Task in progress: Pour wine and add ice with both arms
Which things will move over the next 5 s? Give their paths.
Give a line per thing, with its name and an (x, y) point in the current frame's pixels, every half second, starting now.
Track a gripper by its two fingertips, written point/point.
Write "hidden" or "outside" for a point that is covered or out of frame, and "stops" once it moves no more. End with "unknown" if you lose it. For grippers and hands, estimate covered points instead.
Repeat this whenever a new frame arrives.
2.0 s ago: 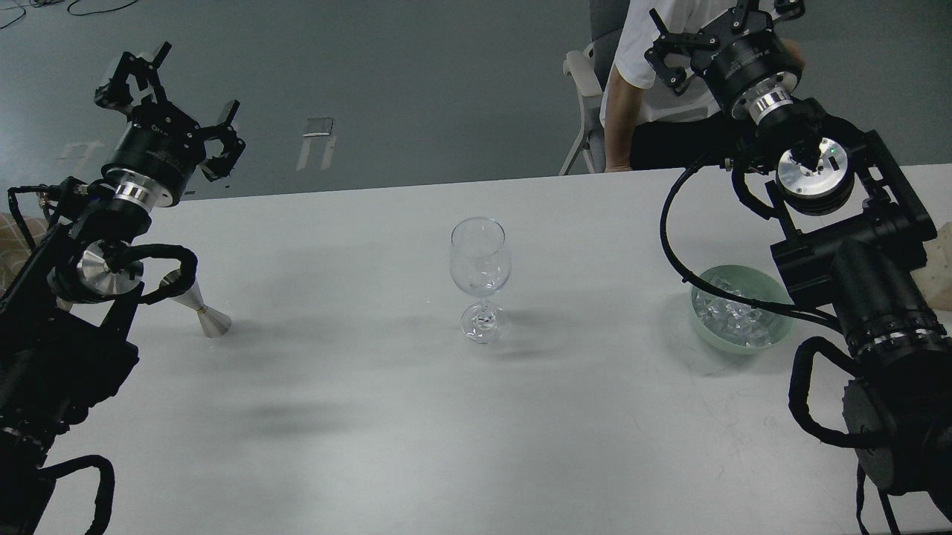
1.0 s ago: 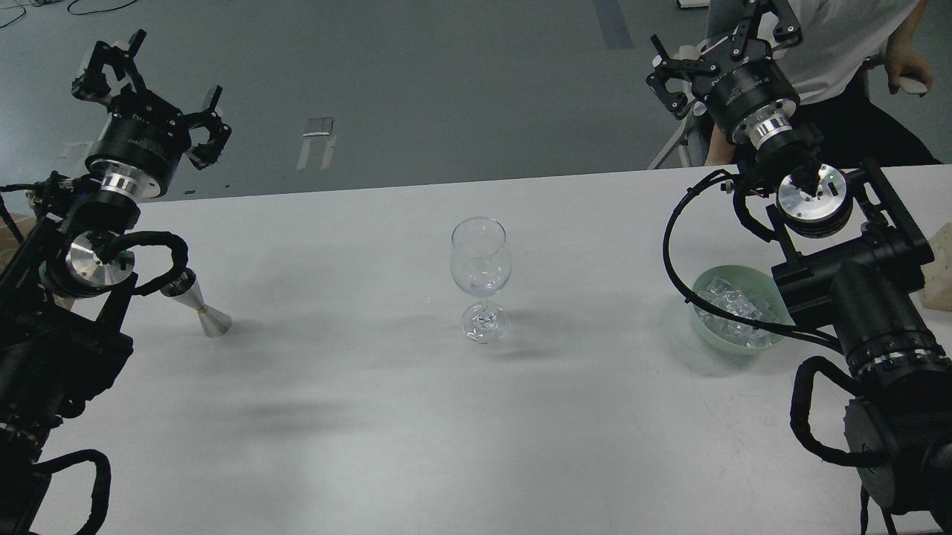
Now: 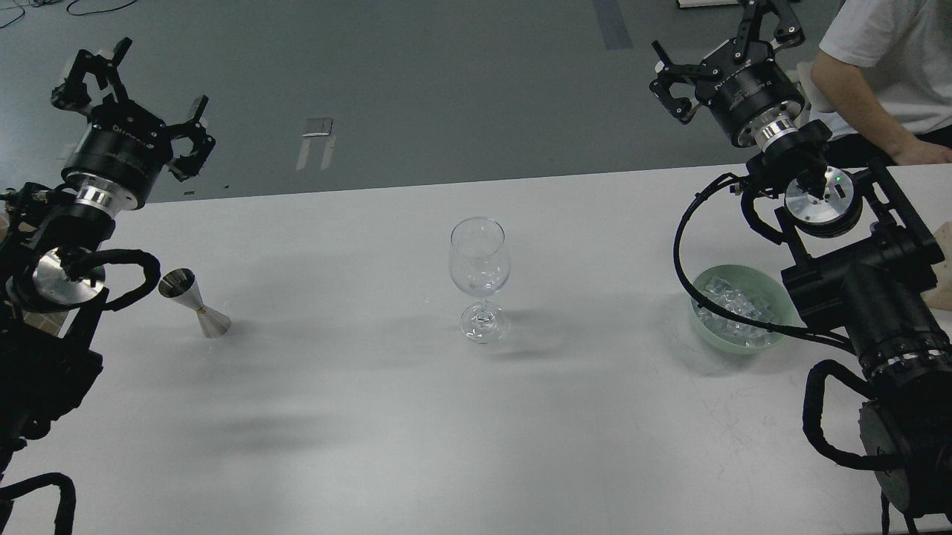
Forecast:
robot's left gripper: (120, 51)/(192, 102) (70, 107)/(153, 154) outside/(93, 286) (61, 319)/(145, 328) (119, 332)/(197, 337) (118, 321)/(192, 325) (120, 314)/(194, 319) (125, 324)/(200, 331) (126, 313)/(202, 321) (137, 294)/(210, 301) (164, 297)/(232, 299)
robot's right gripper: outside/(660, 43) (730, 7)/(661, 60) (729, 27)/(662, 78) (720, 42)/(655, 92) (721, 57)/(657, 106) (721, 60)/(657, 108) (722, 74)/(659, 121) (721, 77)/(658, 124) stops

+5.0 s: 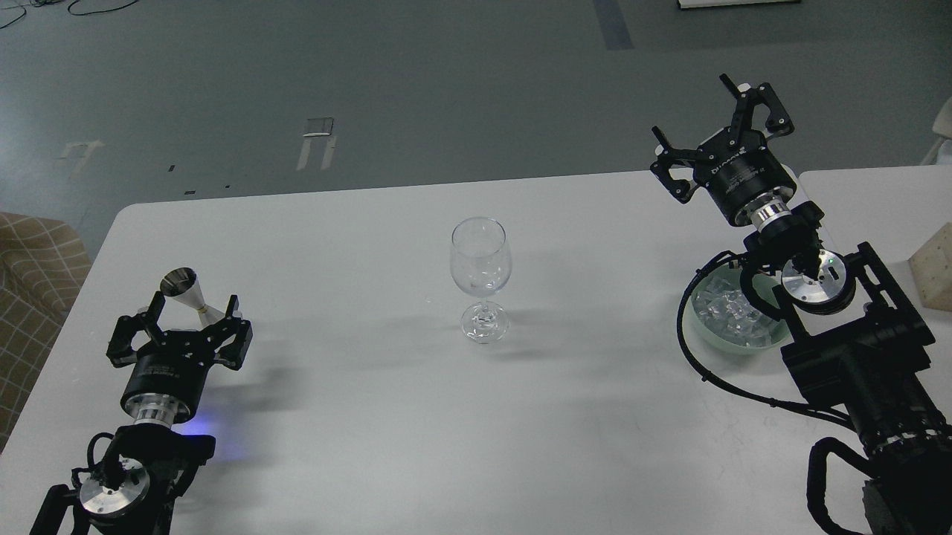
robot's left gripper: (163, 296)/(231, 299) (161, 305)/(227, 306) (152, 296)/(212, 297) (156, 287)/(206, 289) (153, 288)/(204, 290) (154, 286)/(203, 287) (159, 281)/(200, 282) stops

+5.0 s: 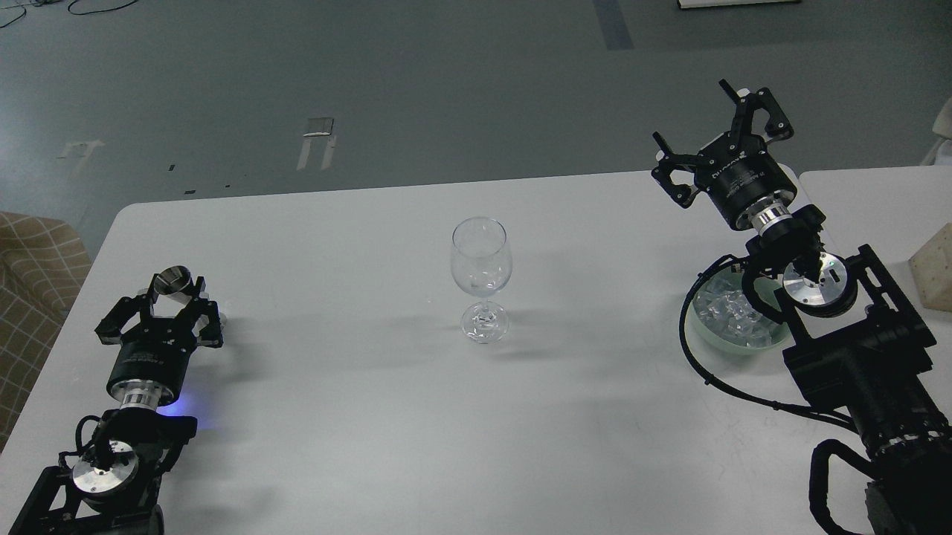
steel jigger: (189, 300) (187, 297) (185, 277) (181, 256) (189, 221) (201, 189) (263, 197) (317, 207) (364, 209) (394, 203) (418, 200)
robot's left gripper: (158, 278)/(198, 280) (165, 271)/(196, 272) (169, 268)/(199, 270) (163, 236)/(193, 239) (179, 201)/(198, 203) (200, 185)/(217, 188) (277, 196)/(294, 200) (325, 204)/(342, 211) (367, 200)/(382, 209) (397, 199)/(413, 209) (429, 195)/(444, 207)
robot's right gripper: (719, 88)/(659, 135) (720, 88)/(659, 135) (721, 91)/(660, 138) (720, 96)/(660, 142) (721, 100)/(660, 146) (722, 105)/(662, 151) (728, 111)/(669, 156) (733, 115)/(673, 160) (747, 112)/(687, 158) (758, 121)/(698, 166) (765, 125)/(705, 170)

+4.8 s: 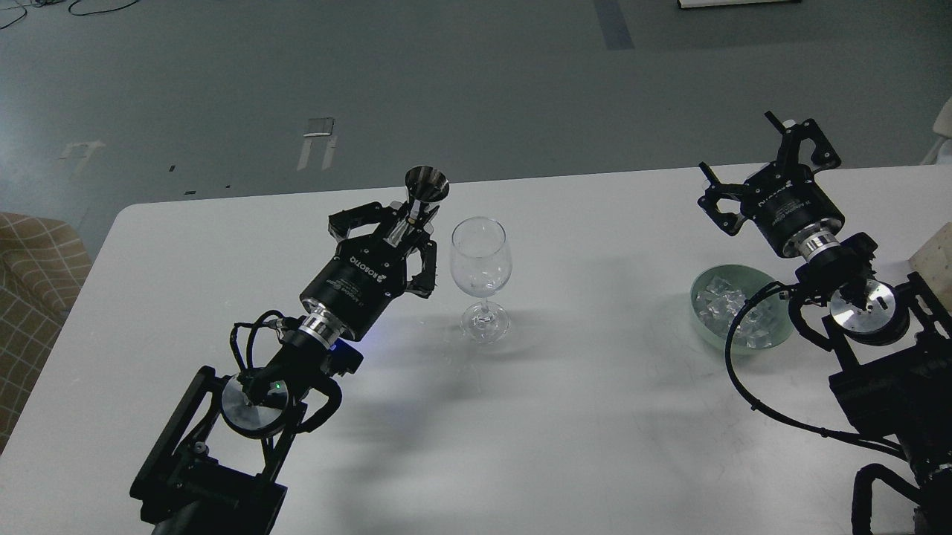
steel jigger: (415, 201) (425, 200) (432, 198) (435, 198) (436, 199) (443, 199) (449, 201) (442, 205) (444, 201) (440, 201) (438, 192)
robot's left gripper: (421, 195)/(436, 206) (444, 203)/(458, 215) (435, 187)/(449, 200) (434, 185)/(445, 200) (439, 180)/(449, 196) (437, 181)/(445, 197) (451, 184)/(457, 201) (435, 181)/(439, 197) (440, 171)/(442, 187) (438, 174)/(437, 188) (437, 163)/(434, 176)
robot's right gripper: (765, 120)/(705, 166) (765, 125)/(705, 171) (765, 126)/(705, 171) (766, 126)/(705, 171) (766, 129)/(706, 174) (767, 128)/(706, 173) (769, 127)/(708, 172) (773, 125)/(711, 170) (781, 128)/(720, 174) stops

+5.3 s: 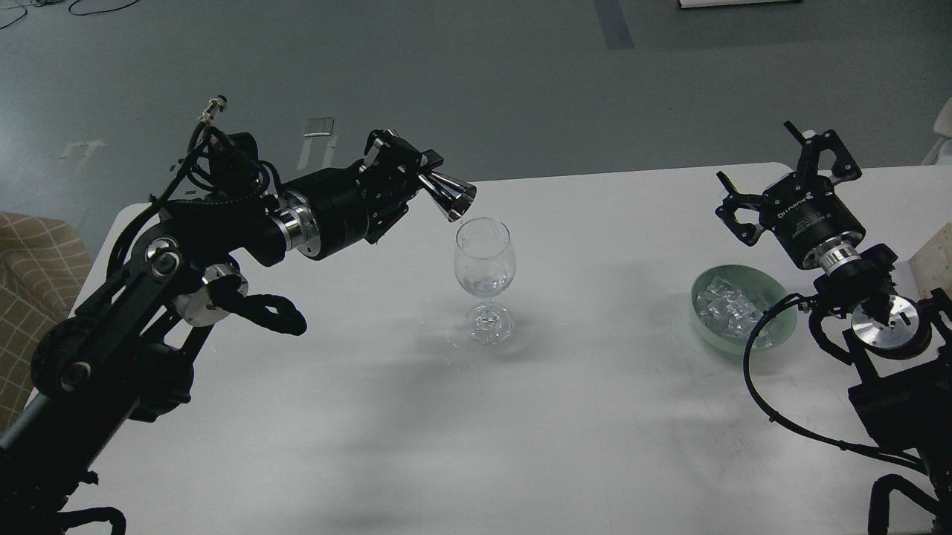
steel jigger: (437, 187) (421, 172) (284, 124) (205, 158) (203, 220) (207, 243) (210, 263) (212, 268) (216, 276) (216, 283) (211, 284)
robot's left gripper: (437, 157)/(433, 170) (418, 142)/(416, 156) (256, 98)/(268, 114) (200, 162)/(215, 168) (200, 229)/(218, 232) (199, 252)/(218, 254) (201, 258)/(224, 261) (201, 260)/(225, 263) (197, 260)/(230, 264) (181, 263)/(247, 272) (164, 219)/(236, 230)
robot's right gripper: (785, 129)/(723, 174) (786, 128)/(724, 173) (791, 124)/(729, 170) (788, 128)/(727, 175) (788, 142)/(728, 188) (783, 145)/(725, 191) (779, 149)/(721, 195) stops

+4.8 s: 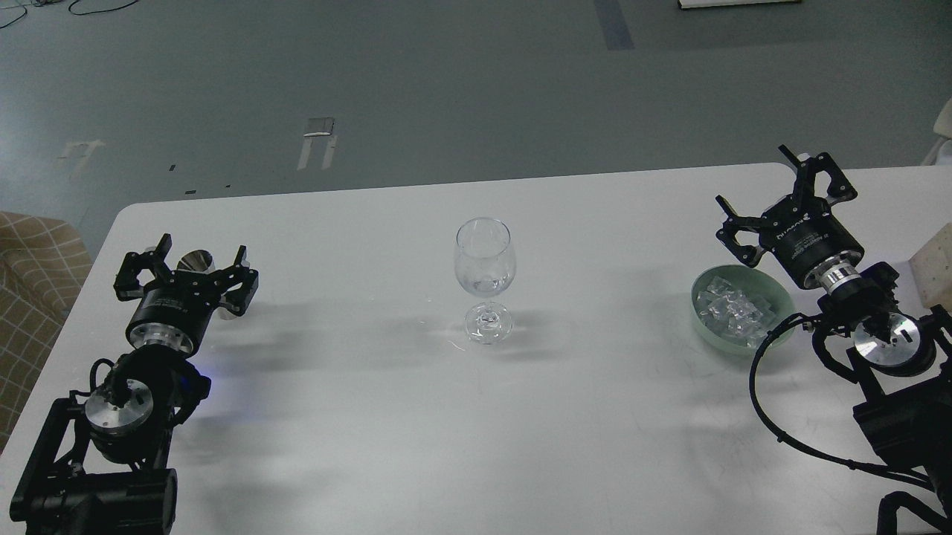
robot's left gripper: (169, 237)/(238, 247) (90, 152)/(177, 175) (145, 69)/(206, 125) outside/(217, 61) outside/(231, 57) (184, 3)/(252, 74) (179, 25)/(246, 92) (140, 17)/(216, 82) (129, 7)/(209, 73) (131, 23)/(210, 86) (136, 27)/(215, 89)
robot's right gripper: (780, 153)/(722, 198) (785, 147)/(725, 192) (808, 94)/(749, 152) (860, 38)/(812, 110) (781, 75)/(802, 125) (823, 121)/(884, 136) (782, 160)/(848, 159) (769, 132)/(832, 136) (737, 239)/(800, 238) (757, 276)/(822, 276) (733, 289)/(795, 289)

